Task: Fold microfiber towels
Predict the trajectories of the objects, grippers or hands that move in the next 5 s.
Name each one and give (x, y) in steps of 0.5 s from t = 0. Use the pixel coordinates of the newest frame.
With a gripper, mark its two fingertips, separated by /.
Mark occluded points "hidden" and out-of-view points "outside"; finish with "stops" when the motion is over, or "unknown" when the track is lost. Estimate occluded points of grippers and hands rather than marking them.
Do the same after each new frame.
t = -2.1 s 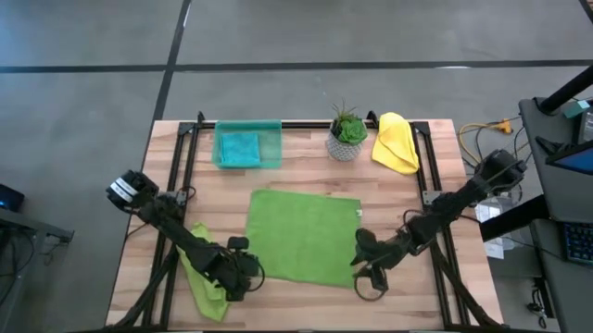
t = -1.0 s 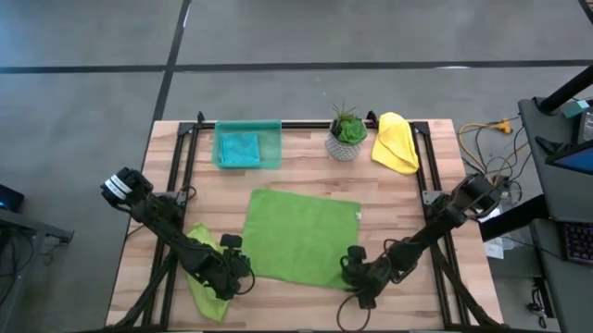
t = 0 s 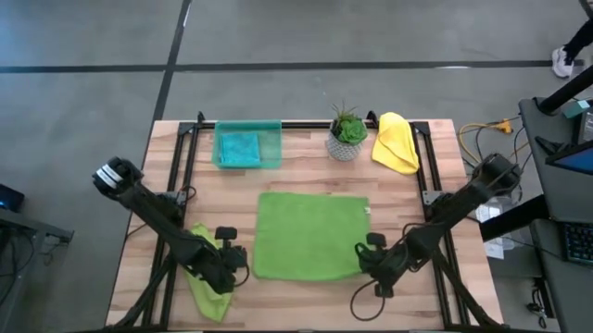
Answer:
robot's left gripper: (242, 262)/(242, 262) (256, 266)/(256, 267) (263, 272)/(261, 284) (260, 274)/(259, 274) (252, 274)/(252, 274) (253, 259)/(253, 259) (261, 229)/(261, 229) (265, 210)/(265, 210) (270, 208)/(270, 208) (275, 200)/(275, 200) (273, 179)/(275, 187)
robot's right gripper: (363, 272)/(363, 272) (361, 271)/(361, 271) (362, 273)/(362, 273) (365, 276)/(365, 276) (367, 280)/(367, 280) (364, 272)/(364, 272) (364, 256)/(364, 256) (361, 242)/(361, 242) (366, 237)/(366, 237) (369, 231)/(369, 231) (367, 217)/(370, 213)

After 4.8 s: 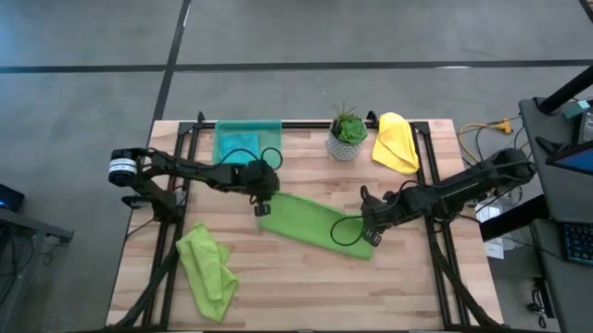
green microfiber towel: (315, 225) (316, 225) (317, 226) (318, 227) (317, 231) (317, 231) (317, 231) (317, 231) (319, 231) (297, 219) (293, 216)
robot's left gripper: (274, 188)/(274, 192) (272, 189)/(273, 198) (265, 204)/(264, 214) (266, 221)/(266, 231) (272, 246)/(271, 255) (274, 242)/(271, 252) (274, 233)/(274, 244) (316, 221)/(316, 223) (350, 222)/(350, 222) (313, 190)/(313, 190) (281, 213)/(281, 213)
robot's right gripper: (369, 224)/(370, 222) (356, 221)/(359, 215) (354, 247)/(356, 241) (353, 252)/(355, 248) (356, 240)/(359, 236) (357, 247)/(358, 242) (358, 253)/(359, 241) (359, 268)/(361, 261) (360, 278)/(362, 273) (364, 271)/(367, 265) (358, 252)/(361, 246)

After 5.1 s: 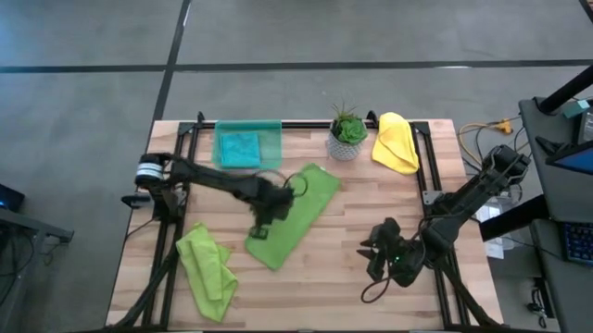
green microfiber towel: (293, 216) (296, 233) stops
robot's left gripper: (269, 222)/(269, 222) (295, 261)/(295, 261) (279, 263)/(279, 263) (263, 278)/(261, 280) (268, 274)/(260, 285) (264, 275)/(264, 275) (269, 270)/(269, 270) (276, 271)/(276, 271) (281, 272)/(281, 272) (284, 266)/(284, 266) (299, 258)/(299, 258)
robot's right gripper: (357, 250)/(360, 244) (358, 252)/(360, 245) (345, 263)/(345, 256) (338, 258)/(340, 252) (337, 261)/(339, 256) (337, 264)/(339, 259) (332, 254)/(334, 249) (311, 235)/(312, 234) (313, 243)/(313, 243) (316, 253)/(316, 253) (318, 269)/(320, 261)

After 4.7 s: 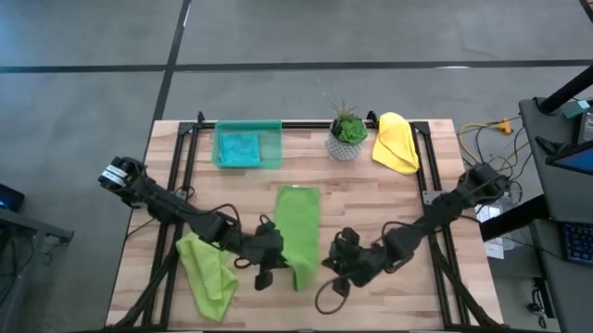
green microfiber towel: (297, 235) (299, 229) (301, 224) (302, 221) (303, 218) (304, 217) (304, 217) (305, 217) (305, 217) (306, 220) (299, 232)
robot's left gripper: (290, 264)/(290, 264) (303, 249)/(303, 249) (307, 236)/(307, 236) (311, 223)/(311, 223) (312, 218)/(312, 218) (314, 217)/(314, 217) (314, 218)/(314, 218) (313, 219)/(313, 219) (312, 221)/(312, 221) (296, 244)/(296, 244) (284, 267)/(284, 267)
robot's right gripper: (322, 263)/(322, 262) (316, 266)/(320, 253) (318, 273)/(323, 254) (317, 260)/(324, 243) (309, 270)/(316, 256) (323, 254)/(323, 259) (315, 240)/(310, 248) (318, 237)/(314, 242) (322, 239)/(322, 239) (330, 240)/(330, 240) (342, 252)/(342, 252)

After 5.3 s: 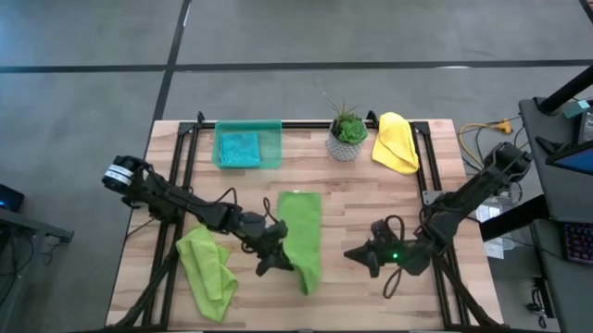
robot's left gripper: (294, 268)/(294, 268) (295, 240)/(295, 240) (298, 246)/(298, 246) (299, 247)/(299, 247) (299, 248)/(299, 248) (291, 262)/(291, 262) (284, 280)/(284, 280) (284, 257)/(284, 257) (282, 233)/(282, 233) (278, 224)/(278, 224) (283, 222)/(283, 222)
robot's right gripper: (345, 254)/(345, 254) (335, 261)/(336, 257) (318, 257)/(325, 242) (326, 249)/(331, 235) (323, 248)/(325, 238) (325, 249)/(325, 249) (329, 273)/(329, 273) (324, 245)/(324, 245) (321, 225)/(321, 225) (320, 213)/(320, 213) (316, 222)/(316, 222)

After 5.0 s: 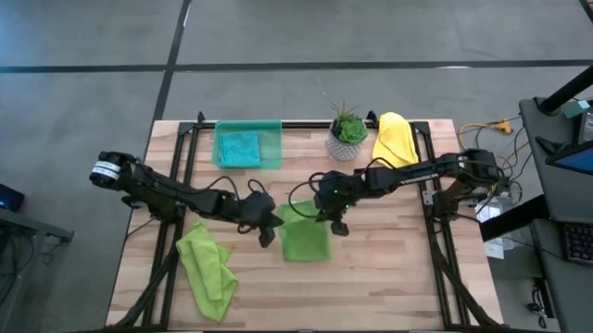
robot's left gripper: (283, 222)/(283, 222) (302, 217)/(302, 224) (311, 224)/(309, 238) (302, 232)/(300, 242) (298, 233)/(297, 243) (299, 231)/(297, 241) (302, 223)/(303, 233) (306, 219)/(308, 228) (307, 219)/(311, 228) (307, 216)/(310, 222) (309, 219)/(310, 220)

